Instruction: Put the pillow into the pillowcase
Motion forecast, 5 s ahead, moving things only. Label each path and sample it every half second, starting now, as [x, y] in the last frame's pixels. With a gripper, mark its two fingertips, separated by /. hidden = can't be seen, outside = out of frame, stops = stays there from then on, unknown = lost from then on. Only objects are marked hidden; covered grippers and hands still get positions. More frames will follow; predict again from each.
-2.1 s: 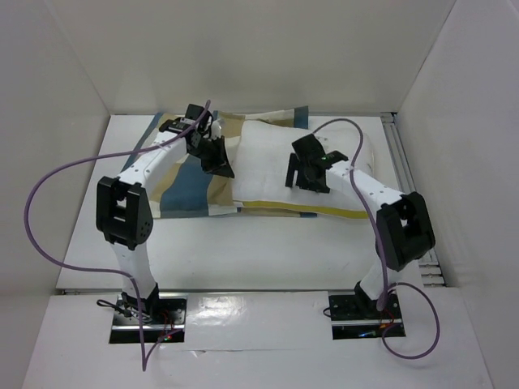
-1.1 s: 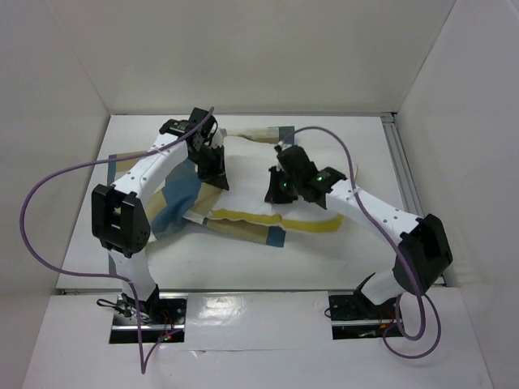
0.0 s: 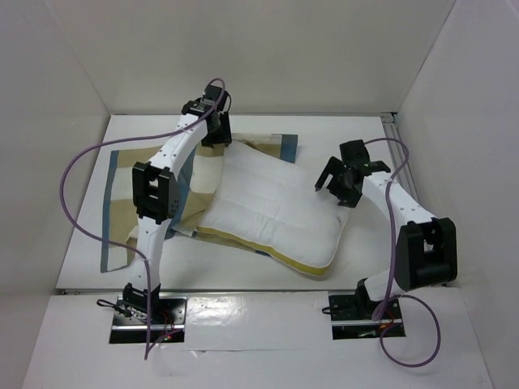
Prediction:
white pillow with yellow band: [269, 207] [267, 206] [263, 197] [263, 191] [265, 194] [264, 192] [268, 180] [269, 183] [267, 182] [263, 174] [274, 163]
blue and tan checked pillowcase: [187, 198] [187, 197] [195, 188] [191, 181] [178, 180] [179, 178] [187, 169] [191, 164] [192, 161] [189, 162] [198, 164]
robot's left gripper: [213, 146]/[227, 144] [224, 147]/[224, 147] [255, 147]/[255, 147] [258, 147]/[267, 147] [196, 124]/[219, 117] [175, 199]/[192, 190] [202, 231]/[221, 222] [214, 220]/[231, 210] [229, 197]/[229, 197] [236, 210]/[236, 210] [254, 208]/[254, 208]
robot's right gripper: [317, 190]/[339, 203] [317, 199]/[328, 206] [307, 172]/[307, 172] [316, 180]/[317, 180] [282, 164]/[310, 159] [235, 217]/[242, 209] [239, 179]/[239, 179] [235, 176]/[235, 176] [237, 170]/[237, 170] [220, 161]/[220, 161] [240, 133]/[240, 133]

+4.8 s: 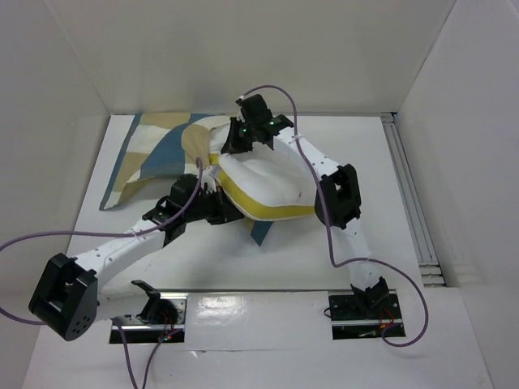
white pillow with yellow band: [264, 169] [281, 162] [250, 198] [229, 206] [193, 212] [169, 216] [171, 216] [176, 194] [182, 184] [197, 165] [211, 173]
blue and tan checked pillowcase: [185, 164] [209, 163] [182, 155] [177, 153] [177, 157] [178, 160] [181, 160] [209, 163] [228, 167] [244, 164] [280, 173]
robot's left gripper: [244, 216]/[244, 216] [256, 215]/[256, 215] [208, 192]/[226, 195] [210, 201]/[230, 198] [213, 187]/[239, 185] [194, 181]/[220, 182] [204, 188]/[204, 188] [210, 163]/[210, 163] [216, 162]/[216, 162] [228, 146]/[228, 146] [243, 162]/[243, 162]
robot's right gripper: [224, 152]/[224, 152] [244, 128]/[244, 128] [204, 167]/[224, 167] [295, 156]/[298, 157] [250, 192]/[271, 194] [241, 180]/[260, 180] [233, 186]/[233, 186] [223, 190]/[223, 190] [214, 217]/[214, 217] [229, 217]/[229, 217] [227, 236]/[228, 235]

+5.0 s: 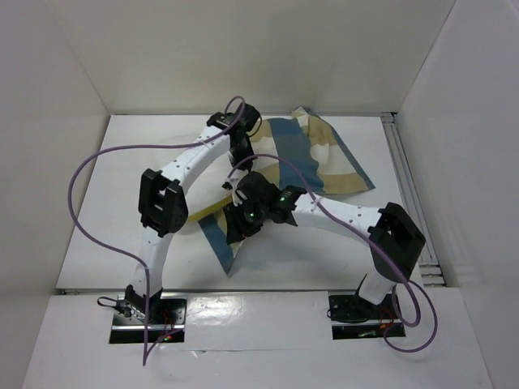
white pillow with yellow band: [212, 173] [219, 177] [219, 177] [223, 177] [235, 178] [254, 175] [267, 184] [269, 190] [250, 204] [265, 225] [273, 223]
blue and tan checked pillowcase: [282, 173] [290, 173] [290, 173] [294, 172] [304, 168] [322, 179] [335, 190] [337, 193] [328, 190] [320, 184] [303, 178]
robot's left gripper: [247, 168]/[247, 168] [222, 141]/[247, 135] [191, 158]/[215, 155] [214, 194]/[238, 204] [242, 191]/[242, 191] [280, 169]/[280, 169] [260, 183]/[279, 183] [178, 160]/[193, 149] [155, 167]/[167, 153] [200, 182]/[217, 174] [240, 206]/[240, 206]
robot's right gripper: [226, 242]/[234, 238] [261, 189]/[285, 188] [271, 204]/[295, 211] [259, 220]/[280, 228] [268, 219]/[268, 219] [255, 213]/[255, 213] [270, 212]/[295, 211] [238, 153]/[263, 156] [214, 183]/[214, 183] [254, 199]/[280, 195] [312, 213]/[321, 216]

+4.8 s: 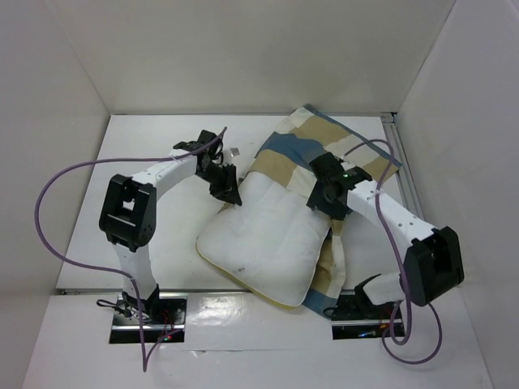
white pillow with yellow band: [269, 230] [279, 209] [281, 207] [282, 209] [286, 204] [283, 192] [281, 171] [270, 181] [261, 199] stops
blue and tan checked pillowcase: [318, 183] [274, 169] [266, 169] [264, 172] [256, 173] [253, 170] [249, 168] [240, 174] [235, 180] stops
robot's left gripper: [239, 204]/[241, 203] [233, 202]/[233, 202] [200, 201]/[219, 195] [198, 231]/[214, 220] [219, 230]/[235, 222] [241, 215]/[241, 215] [258, 189]/[258, 189] [241, 219]/[248, 218] [229, 202]/[231, 202] [217, 182]/[234, 186] [219, 179]/[225, 182]
robot's right gripper: [315, 208]/[332, 216] [288, 169]/[308, 174] [268, 163]/[294, 162] [241, 206]/[244, 205] [244, 186]/[244, 186] [242, 186]/[242, 186] [257, 122]/[257, 122] [218, 165]/[235, 162] [277, 158]/[282, 158] [304, 203]/[326, 217] [300, 214]/[320, 230]

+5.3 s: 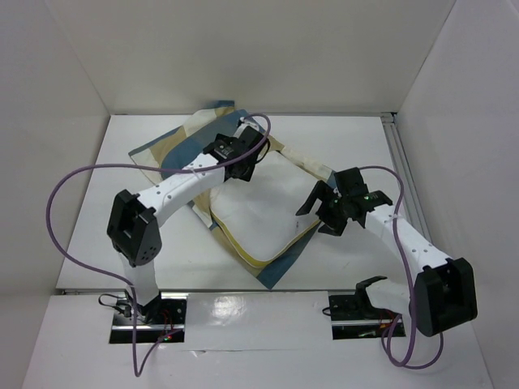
white pillow with yellow band: [261, 199] [261, 199] [258, 196] [253, 183] [254, 173] [248, 182] [237, 187] [210, 185] [207, 179] [210, 168] [233, 179]
blue and tan checked pillowcase: [235, 180] [235, 180] [233, 179] [239, 180] [254, 182] [245, 178] [236, 177] [214, 175] [216, 175] [227, 174] [245, 187]
robot's left gripper: [215, 163]/[238, 171] [219, 169]/[234, 176] [226, 172]/[226, 172] [267, 151]/[267, 151] [257, 170]/[257, 170] [235, 154]/[249, 154] [229, 167]/[249, 168] [215, 200]/[240, 206] [233, 201]/[233, 201] [226, 158]/[226, 158] [255, 187]/[255, 187]
robot's right gripper: [298, 213]/[318, 229] [297, 220]/[316, 236] [286, 221]/[296, 229] [271, 162]/[271, 162] [260, 204]/[260, 204] [278, 186]/[292, 187] [268, 208]/[268, 208] [265, 198]/[287, 201] [261, 200]/[265, 200] [245, 180]/[245, 180] [259, 227]/[259, 227]

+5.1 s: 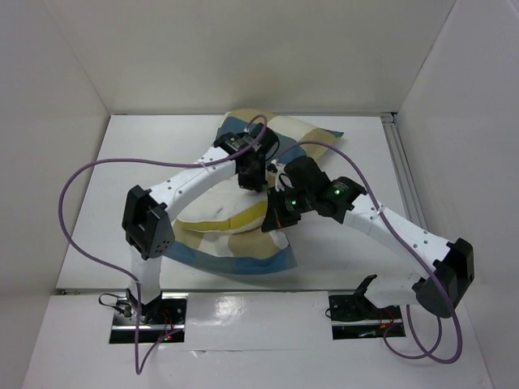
white pillow with yellow band: [237, 182] [250, 182] [262, 182] [276, 178] [284, 175] [285, 175] [285, 178] [285, 178] [285, 178] [280, 175] [264, 164]
blue and tan checked pillowcase: [248, 190] [254, 193] [263, 195] [276, 190] [282, 185] [282, 188] [280, 193] [280, 193] [280, 193] [274, 191] [254, 187]
robot's left gripper: [257, 189]/[257, 189] [236, 182]/[260, 182] [168, 188]/[189, 176] [193, 212]/[213, 203] [203, 227]/[222, 218] [219, 223]/[238, 218] [220, 218]/[239, 214] [217, 211]/[239, 208] [242, 203]/[242, 203] [251, 188]/[251, 188] [246, 201]/[246, 201]
robot's right gripper: [262, 229]/[262, 229] [271, 197]/[299, 192] [223, 212]/[245, 205] [273, 200]/[299, 198] [250, 202]/[255, 201] [258, 182]/[258, 182] [255, 185]/[255, 185] [257, 186]/[257, 186] [257, 186]/[257, 186] [259, 159]/[259, 159] [242, 161]/[242, 161]

